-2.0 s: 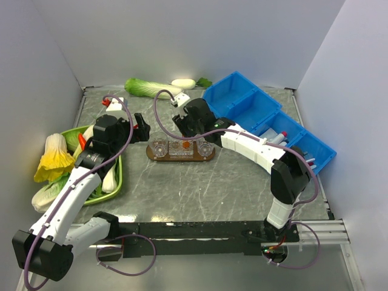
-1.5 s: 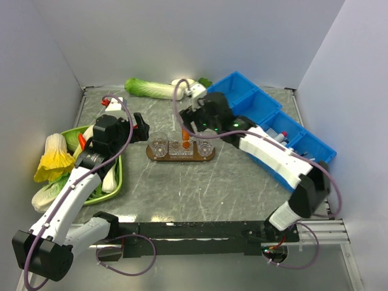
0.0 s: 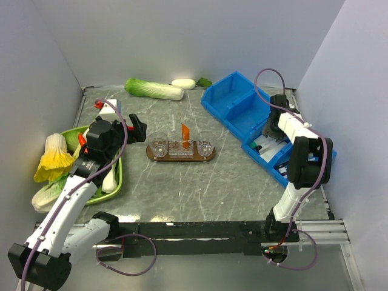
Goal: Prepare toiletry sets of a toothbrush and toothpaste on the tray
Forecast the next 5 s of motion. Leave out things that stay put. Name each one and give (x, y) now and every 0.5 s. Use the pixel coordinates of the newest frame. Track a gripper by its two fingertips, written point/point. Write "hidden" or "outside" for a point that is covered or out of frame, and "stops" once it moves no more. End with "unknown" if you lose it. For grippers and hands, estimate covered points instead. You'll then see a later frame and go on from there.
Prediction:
white toothpaste tube with red cap: (273, 142) (273, 142) (273, 141) (273, 140) (274, 137) (268, 128) (245, 129) (226, 142) (223, 147) (219, 152) (211, 163)
robot's left gripper: (124, 125)/(145, 124) (126, 126)/(147, 125) (126, 126)/(147, 125) (126, 125)/(147, 125) (126, 126)/(147, 125) (128, 126)/(148, 126) (150, 124)/(165, 130) (206, 154)/(211, 164) (219, 160)/(223, 168) (224, 165)/(225, 165) (208, 175)/(209, 176)
robot's right gripper: (268, 137)/(277, 141) (271, 139)/(280, 143) (274, 140)/(277, 142) (272, 138)/(276, 140) (274, 132)/(278, 134) (273, 126)/(277, 128) (242, 119)/(246, 119) (221, 137)/(223, 135) (220, 142)/(221, 140) (218, 144)/(219, 142) (216, 149)/(225, 139)

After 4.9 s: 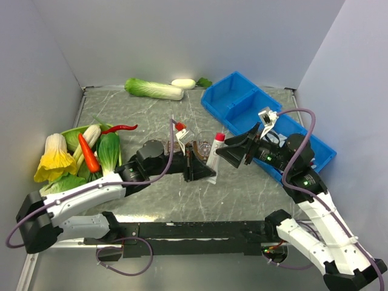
white toothpaste tube with red cap: (215, 158) (201, 176) (200, 183) (202, 183) (203, 183) (203, 169) (199, 162) (198, 162) (198, 162) (196, 157) (181, 145)
robot's left gripper: (215, 172)/(215, 172) (195, 188)/(196, 189) (195, 195)/(195, 196) (196, 195)/(197, 196) (198, 194)/(198, 196) (193, 167)/(202, 180) (188, 166)/(193, 174) (187, 168)/(186, 173) (188, 170)/(188, 170) (185, 166)/(185, 166) (173, 150)/(173, 150)
robot's right gripper: (216, 149)/(224, 140) (217, 158)/(226, 145) (213, 169)/(218, 157) (208, 175)/(211, 166) (207, 175)/(208, 171) (208, 165)/(210, 160) (210, 159)/(211, 153) (211, 159)/(212, 153) (211, 158)/(212, 153) (212, 156)/(218, 147) (231, 149)/(247, 140)

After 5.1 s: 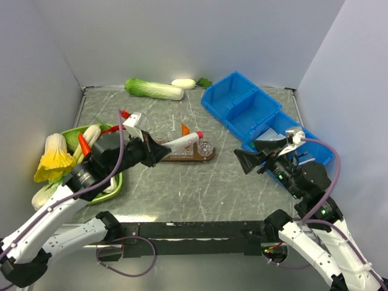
white toothpaste tube with red cap: (179, 143) (162, 131) (162, 130) (164, 131) (171, 159) (172, 165) (173, 168) (175, 167) (184, 162) (187, 159) (186, 159)
robot's left gripper: (170, 148)/(170, 148) (156, 132)/(156, 132) (158, 131)/(158, 131) (158, 131)/(158, 131) (164, 161)/(164, 161) (166, 167)/(166, 167) (166, 167)/(166, 167) (168, 166)/(168, 166) (157, 153)/(174, 160) (166, 153)/(179, 157) (171, 151)/(179, 154)
robot's right gripper: (234, 148)/(251, 140) (242, 151)/(262, 144) (239, 156)/(259, 149) (225, 159)/(242, 149) (192, 167)/(201, 149) (176, 177)/(185, 156) (174, 176)/(182, 157) (177, 174)/(180, 165) (184, 171)/(187, 165) stops

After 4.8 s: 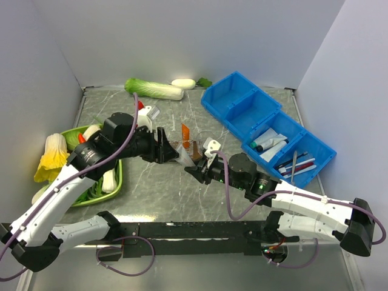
white toothpaste tube with red cap: (187, 159) (185, 159) (176, 147) (167, 132) (168, 123) (172, 122) (174, 124) (175, 126) (175, 128) (176, 131) (176, 133)
robot's left gripper: (168, 151)/(179, 154) (176, 153)/(179, 153) (172, 146)/(172, 146) (158, 119)/(158, 119) (163, 112)/(163, 112) (168, 114)/(168, 114) (170, 115)/(170, 115) (172, 118)/(172, 118) (172, 119)/(172, 119) (174, 120)/(174, 120) (174, 122)/(174, 122)
robot's right gripper: (184, 168)/(187, 164) (184, 169)/(187, 165) (183, 171)/(193, 158) (205, 163)/(223, 151) (213, 166)/(231, 156) stops

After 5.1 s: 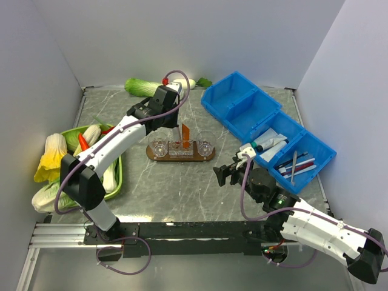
robot's left gripper: (174, 122)/(174, 122) (175, 124)/(175, 124) (175, 125)/(175, 125) (176, 127)/(176, 127) (173, 126)/(178, 127) (171, 123)/(179, 125) (162, 102)/(179, 105) (140, 112)/(162, 113) (147, 112)/(169, 116) (157, 117)/(179, 124) (157, 117)/(179, 125)
robot's right gripper: (214, 167)/(232, 158) (214, 167)/(232, 158) (214, 167)/(233, 158) (214, 167)/(232, 158) (214, 167)/(232, 158) (214, 167)/(232, 158) (218, 162)/(237, 154) (250, 144)/(269, 146) (290, 158)/(297, 164) (292, 167)/(301, 175) (289, 163)/(298, 169)

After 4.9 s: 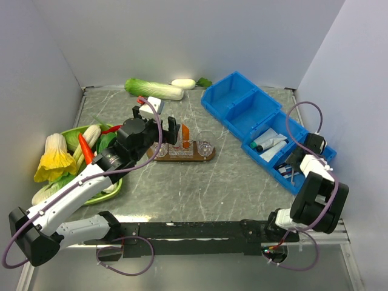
pale grey toothbrush: (294, 167) (296, 167) (297, 167) (299, 167) (298, 158) (297, 148) (283, 146) (259, 148) (257, 147) stops
robot's left gripper: (157, 117)/(179, 125) (157, 118)/(179, 125) (158, 118)/(180, 125) (158, 118)/(180, 125) (159, 118)/(181, 126) (161, 119)/(182, 127) (167, 121)/(186, 130) (210, 152)/(225, 161) (232, 169)/(246, 177) (242, 168)/(258, 175) (244, 170)/(251, 173)
robot's right gripper: (290, 164)/(299, 170) (290, 163)/(296, 167) (295, 165)/(297, 166) (299, 165)/(301, 166) (313, 156)/(315, 157) (312, 143)/(313, 144) (281, 138)/(282, 139) (257, 144)/(258, 144) (255, 142)/(256, 143) (254, 145)/(255, 146) (252, 147)/(253, 147)

